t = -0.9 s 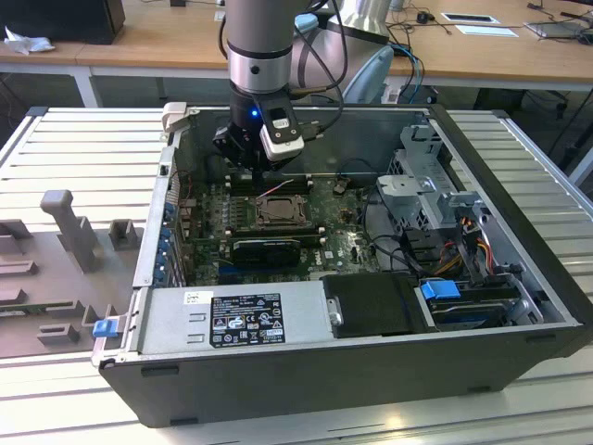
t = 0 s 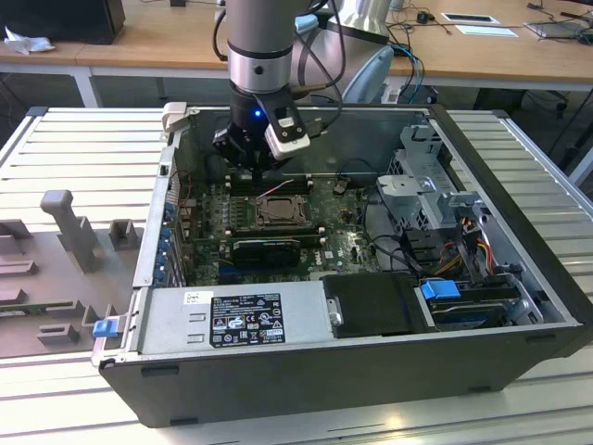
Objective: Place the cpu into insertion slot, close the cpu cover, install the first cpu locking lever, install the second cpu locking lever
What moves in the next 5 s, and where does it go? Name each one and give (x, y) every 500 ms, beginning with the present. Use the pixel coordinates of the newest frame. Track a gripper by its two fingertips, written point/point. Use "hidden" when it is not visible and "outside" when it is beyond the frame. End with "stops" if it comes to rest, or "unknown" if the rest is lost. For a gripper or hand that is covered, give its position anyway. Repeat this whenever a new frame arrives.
gripper: (258, 187)/(257, 187) (257, 187)/(257, 187) (257, 188)/(257, 188) (261, 187)/(260, 187) (260, 181)/(260, 181) (260, 180)/(260, 180) (264, 182)/(264, 182) (269, 182)/(269, 182) (271, 185)/(271, 185) (274, 184)/(273, 184) (278, 184)/(277, 184)

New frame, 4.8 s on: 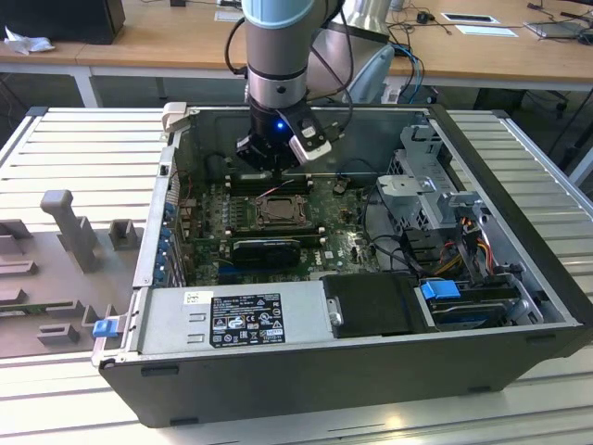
gripper: (276, 184)/(276, 184) (281, 185)/(281, 185) (283, 186)/(283, 186) (284, 187)/(283, 187) (285, 188)/(285, 188) (286, 190)/(285, 190) (286, 192)/(286, 192) stops

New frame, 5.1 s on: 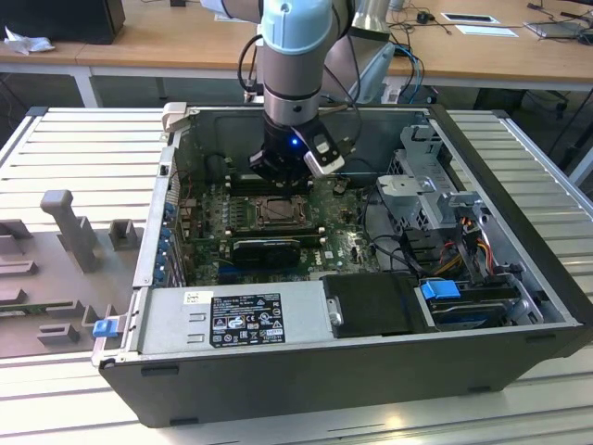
gripper: (287, 196)/(286, 196) (287, 193)/(286, 193) (287, 187)/(287, 187) (287, 188)/(287, 188) (287, 189)/(287, 189) (288, 188)/(287, 188) (288, 181)/(288, 181) (289, 182)/(289, 182) (290, 192)/(289, 192) (287, 201)/(287, 201) (288, 210)/(288, 210)

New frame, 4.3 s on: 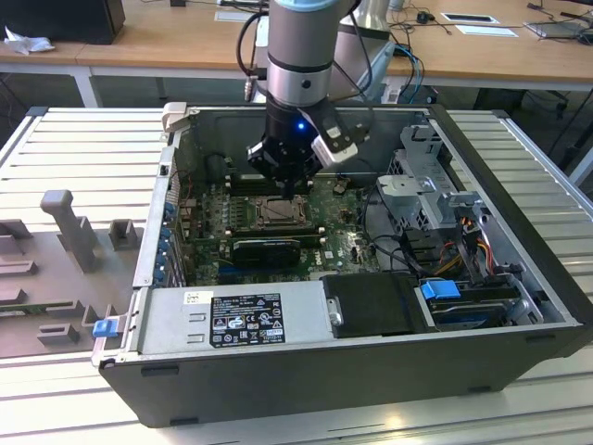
gripper: (288, 197)/(287, 198) (288, 208)/(287, 208) (286, 212)/(285, 212) (273, 214)/(272, 214) (269, 219)/(269, 219) (268, 224)/(267, 224) (265, 222)/(265, 222) (265, 225)/(264, 225) (261, 224)/(260, 224) (256, 227)/(256, 227) (256, 227)/(256, 227)

